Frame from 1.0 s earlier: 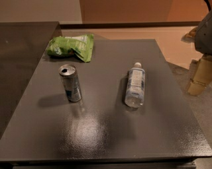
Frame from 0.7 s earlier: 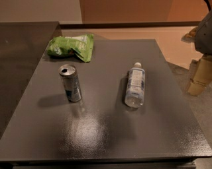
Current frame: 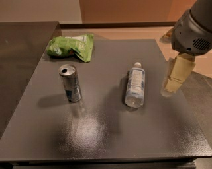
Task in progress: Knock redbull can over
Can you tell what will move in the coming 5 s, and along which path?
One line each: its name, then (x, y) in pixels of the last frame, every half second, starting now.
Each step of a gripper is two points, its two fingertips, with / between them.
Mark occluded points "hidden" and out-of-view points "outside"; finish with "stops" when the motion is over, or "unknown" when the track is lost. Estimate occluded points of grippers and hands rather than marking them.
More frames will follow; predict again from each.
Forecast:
silver and blue Red Bull can: (71, 84) (71, 84) (71, 84) (71, 84) (71, 84) (71, 84) (71, 84) (71, 83) (70, 80) (77, 73) (83, 71)
robot gripper with tan fingers: (166, 95)/(161, 40) (141, 97)/(140, 45) (117, 99)/(119, 50) (96, 101)/(101, 54) (81, 102)/(88, 56) (69, 102)/(77, 59) (62, 101)/(69, 65) (62, 91)/(67, 72) (62, 83)/(66, 71) (70, 78)/(73, 65) (77, 78)/(80, 65)

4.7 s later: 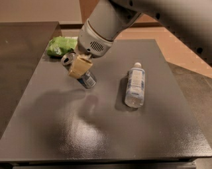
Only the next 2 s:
silver and blue Red Bull can: (79, 70) (85, 72) (92, 74) (94, 78) (94, 83)
robot gripper with tan fingers: (72, 76)/(75, 64) (80, 79)/(82, 66) (87, 82)/(89, 68) (89, 88)/(90, 72) (90, 94)/(91, 76)

